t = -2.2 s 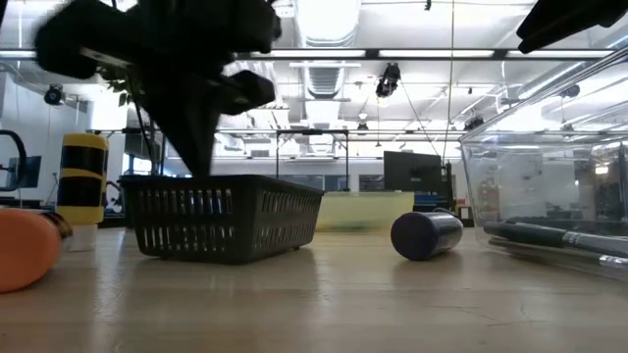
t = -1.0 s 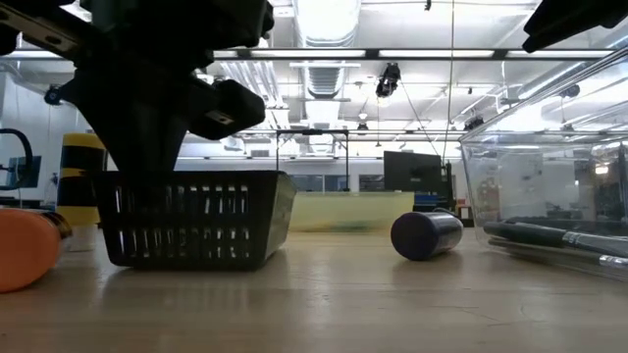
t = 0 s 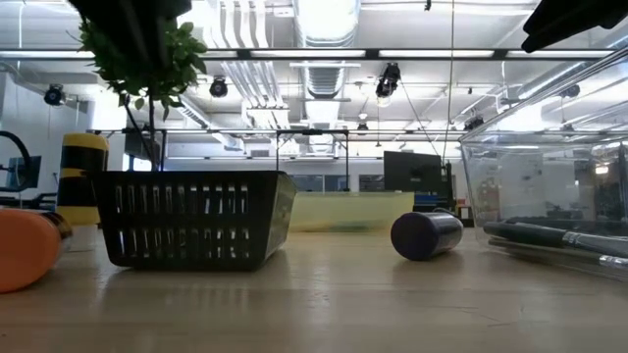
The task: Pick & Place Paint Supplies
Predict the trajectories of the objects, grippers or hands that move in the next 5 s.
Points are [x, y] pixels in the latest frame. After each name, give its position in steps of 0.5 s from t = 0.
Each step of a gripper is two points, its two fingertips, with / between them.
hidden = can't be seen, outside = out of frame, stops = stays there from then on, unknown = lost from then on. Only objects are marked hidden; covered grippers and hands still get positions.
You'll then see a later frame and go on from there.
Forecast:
yellow paint bottle: [82, 191] [85, 191] [87, 191] [129, 152] hidden hidden hidden hidden hidden hidden hidden
robot's left gripper: [167, 72]/[147, 69] [127, 145]/[70, 141] [117, 164]/[76, 164] [136, 141]/[117, 143] outside outside outside outside outside outside outside
robot's right gripper: [526, 34]/[525, 51] [529, 34]/[526, 52] [528, 32]/[525, 51] [524, 25]/[521, 45] outside outside outside outside outside outside outside

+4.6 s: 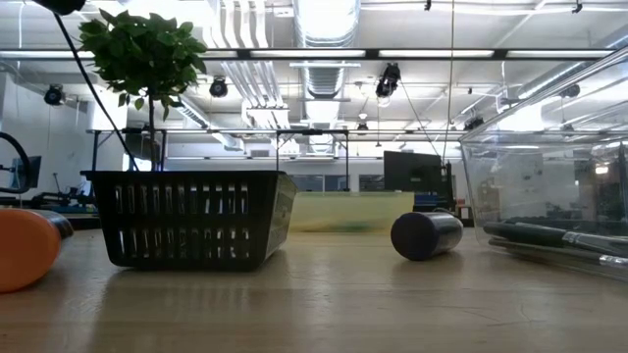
yellow paint bottle: hidden hidden hidden hidden [312, 2] [314, 18] [298, 79] [280, 114] [261, 133] [271, 161] [272, 171]
robot's left gripper: outside outside outside outside outside [224, 4]/[228, 8] [186, 24]/[194, 28] [184, 33]/[190, 37] stops
robot's right gripper: outside outside outside outside outside outside [303, 28]/[295, 38] [286, 71]/[279, 80] [273, 97]/[266, 104] [279, 125]/[272, 132] [279, 135]/[272, 142]

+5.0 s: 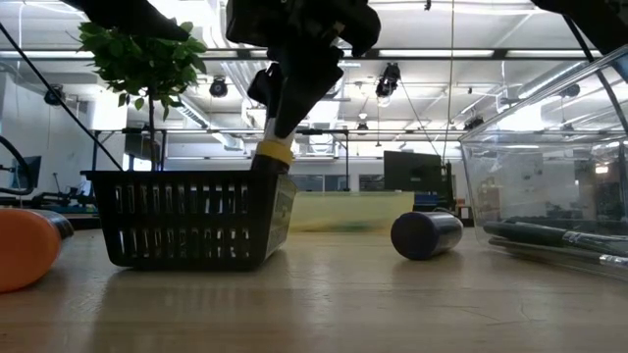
black plastic basket: [192, 219] [194, 219] [195, 219] [190, 219] [180, 219] stops
yellow paint bottle: [272, 171] [277, 178] [266, 184] [231, 205] [199, 238] [191, 238] stops
robot's right gripper: [279, 135]/[272, 142] [283, 140]/[276, 147] [287, 142]/[275, 153] [271, 114]/[258, 129] [268, 89]/[256, 107] [385, 80]/[356, 106] [452, 170]/[405, 169] [426, 219]/[382, 212] [406, 205]/[366, 199] [369, 148]/[337, 148] [400, 189]/[363, 189]

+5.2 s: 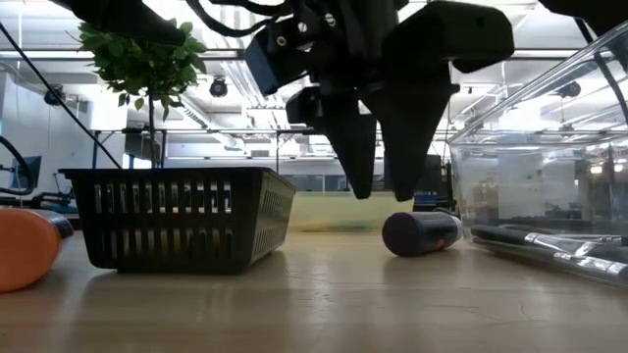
purple paint bottle: [421, 233] [421, 233] [407, 208] [337, 153] [236, 122] [193, 125] [196, 149] [180, 211] [177, 216] stops
robot's left gripper: [186, 41]/[187, 39] [186, 41]/[187, 39] [187, 40]/[187, 39] [187, 40]/[187, 38] [187, 40]/[187, 38] [187, 41]/[187, 38] [187, 41]/[187, 39] [186, 46]/[185, 46] [201, 103]/[214, 103] [198, 192]/[218, 191] [197, 224]/[210, 227]
robot's right gripper: [405, 199]/[367, 197] [431, 244]/[389, 236] [410, 243]/[391, 238] [307, 133]/[295, 132] [208, 94]/[200, 94] [165, 93]/[154, 97] [171, 107]/[161, 111] [185, 66]/[169, 79] [260, 8]/[236, 46] outside/[274, 10] outside

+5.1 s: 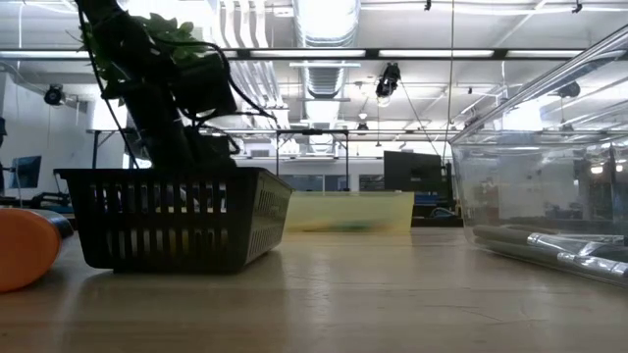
purple paint bottle: [177, 216] [177, 216] [177, 216] [176, 218] [174, 222] [173, 225] stops
dark green paint bottle: hidden hidden hidden [220, 128] [205, 161] [186, 182] [172, 198] stops
robot's left gripper: [194, 229]/[207, 232] [193, 232]/[202, 235] [236, 175]/[241, 169] [247, 126]/[240, 111] [235, 165]/[222, 156] [245, 153]/[220, 143] outside [81, 201]/outside [67, 231]/outside [31, 227]/outside [32, 232]/outside

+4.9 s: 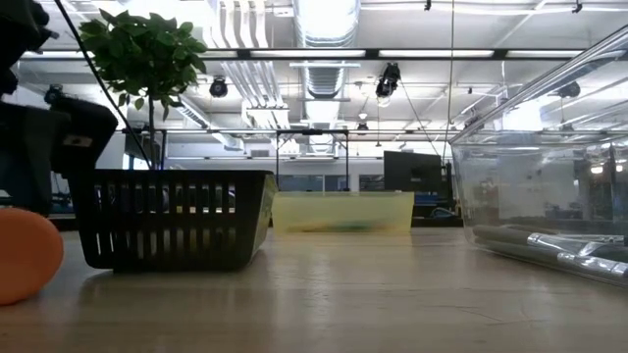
orange paint bottle: [16, 254] [54, 194] [92, 134] [129, 75] [153, 115] [177, 155] [193, 179] [204, 194] stops
robot's left gripper: [37, 213]/outside [26, 280]/outside outside [100, 112]/[56, 114] [161, 158]/[137, 164] [177, 157]/[116, 171] [191, 125]/[165, 139] [176, 52]/[151, 36] [175, 71]/[142, 54] [164, 105]/[132, 94] [146, 93]/[118, 83]

